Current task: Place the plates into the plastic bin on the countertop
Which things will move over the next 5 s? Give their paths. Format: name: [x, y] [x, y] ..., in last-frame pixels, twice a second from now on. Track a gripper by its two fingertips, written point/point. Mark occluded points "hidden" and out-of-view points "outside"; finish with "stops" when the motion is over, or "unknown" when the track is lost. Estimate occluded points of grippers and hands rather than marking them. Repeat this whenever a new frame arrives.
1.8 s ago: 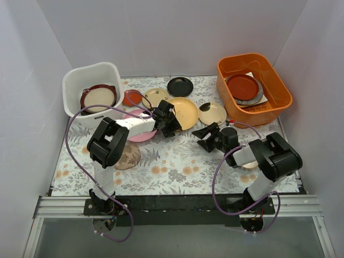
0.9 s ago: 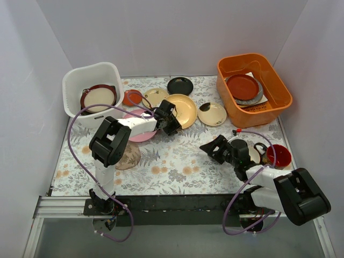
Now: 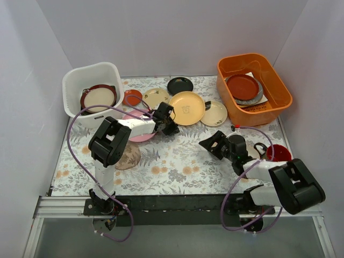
yellow plate: [187, 109] [184, 110] [182, 111] [182, 111] [183, 110] [185, 108] [188, 112] [190, 97] [167, 69] [136, 58] [118, 68]
robot's left gripper: [177, 132]/[179, 131] [171, 136]/[179, 130] [170, 133]/[177, 124] [173, 128]/[179, 120] [176, 126]/[179, 122] [178, 124]/[179, 123] [176, 129]/[177, 127] [177, 116]/[178, 115] [162, 88]/[163, 87] [123, 79]/[124, 77] [92, 84]/[93, 82]
robot's right gripper: [200, 142]/[208, 148] [197, 135]/[204, 142] [198, 138]/[205, 144] [202, 144]/[209, 149] [203, 146]/[211, 151] [203, 146]/[211, 152] [204, 147]/[212, 152] [203, 149]/[212, 154] [200, 151]/[209, 156] stops

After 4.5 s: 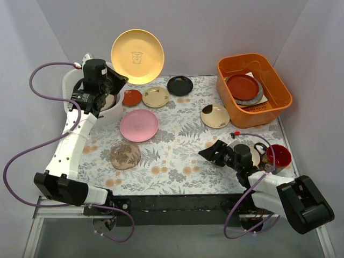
yellow plate: [138, 57] [119, 68] [100, 78] [93, 87] [95, 93] [95, 94] [97, 96] stops
robot's left gripper: [125, 79]/[126, 77] [93, 83]/[93, 82] [89, 99]/[89, 97] [87, 103]/[87, 102] [88, 109]/[88, 107] [88, 110]/[89, 108] [87, 107]/[91, 98] [78, 89]/[87, 72] [107, 111]/[118, 100] [117, 144]/[128, 133] [118, 148]/[130, 138]
robot's right gripper: [199, 152]/[208, 155] [198, 152]/[206, 155] [197, 151]/[205, 155] [197, 150]/[204, 154] [198, 150]/[206, 153] [198, 151]/[207, 154] [198, 151]/[208, 154] [198, 155]/[208, 158] [192, 154]/[201, 156] [170, 153]/[180, 155] [156, 137]/[166, 141]

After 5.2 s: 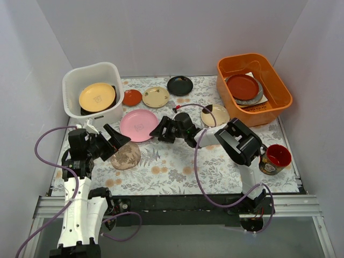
pink plate: [139, 126] [139, 126] [139, 125] [142, 127] [150, 131] [153, 129] [146, 136] [142, 137] [142, 130] [139, 114] [133, 99]
robot's left gripper: [118, 149]/[130, 138] [121, 147]/[132, 138] [122, 150]/[133, 141] [123, 150]/[134, 141] [123, 150]/[134, 141] [123, 147]/[133, 138] [126, 142]/[133, 136] [127, 141]/[128, 140] [127, 136]/[129, 135] [124, 119]/[125, 118] [122, 106]/[124, 104]
robot's right gripper: [150, 134]/[159, 138] [149, 131]/[155, 135] [150, 131]/[153, 134] [154, 134]/[154, 134] [165, 138]/[166, 138] [170, 134]/[171, 135] [164, 141]/[165, 141] [161, 139]/[161, 140] [155, 137]/[164, 140] [165, 139]/[174, 141] [173, 146]/[184, 148]

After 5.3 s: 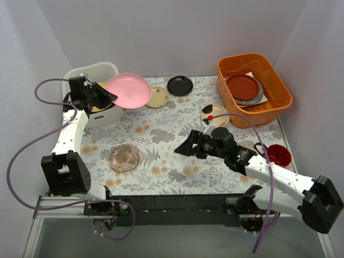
pink plate: [129, 91] [106, 87] [99, 88] [97, 92] [98, 95] [98, 94] [98, 92] stops
robot's left gripper: [115, 98]/[116, 96] [95, 96]/[96, 94] [89, 97]/[89, 95] [89, 103]/[89, 101] [91, 106]/[92, 104] [89, 104]/[90, 101] [88, 103]/[92, 94] [89, 101]/[97, 87] [90, 101]/[99, 87] [95, 110]/[103, 95] [99, 81]/[108, 64]
robot's right gripper: [175, 150]/[186, 152] [174, 154]/[186, 156] [175, 157]/[188, 159] [177, 160]/[189, 162] stops

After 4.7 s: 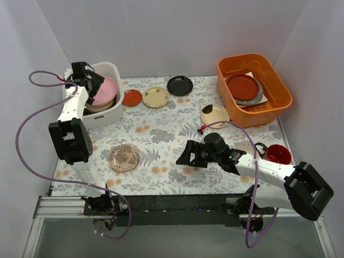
cream plate with dark patch: [216, 116] [216, 116] [216, 116] [216, 116] [216, 116] [216, 116] [216, 116] [216, 116] [217, 116] [208, 120] [193, 120]
robot's left gripper: [94, 99]/[102, 83] [110, 75]/[121, 59] [144, 95]/[159, 84] [169, 117]/[183, 110] [181, 127]/[193, 121] [194, 123]/[205, 117] [201, 123]/[209, 118] [204, 122]/[208, 120] [204, 122]/[205, 122] [196, 126]/[197, 125] [180, 122]/[181, 121]
robot's right gripper: [176, 162]/[188, 164] [176, 160]/[189, 161] [181, 143]/[193, 148] [195, 141]/[205, 152] [202, 131]/[211, 141] [206, 129]/[216, 139] stops

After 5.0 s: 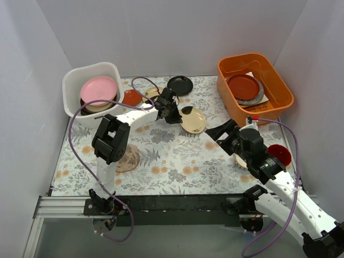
cream plate with dark patch: [192, 120] [167, 95] [133, 82] [112, 83] [98, 84] [98, 86] [98, 89] [99, 90] stops
robot's left gripper: [180, 122]/[181, 121] [155, 100]/[156, 99] [123, 90]/[124, 89] [98, 89]/[98, 88] [92, 94]/[92, 93] [92, 96]/[92, 94] [94, 99]/[94, 98] [93, 98]/[94, 96] [94, 99]/[96, 94] [93, 100]/[96, 88] [94, 93]/[98, 78]
robot's right gripper: [207, 130]/[217, 140] [206, 132]/[216, 142] [201, 135]/[211, 144] [198, 136]/[209, 144] [197, 139]/[208, 146] [196, 139]/[207, 146] [196, 141]/[207, 149] stops

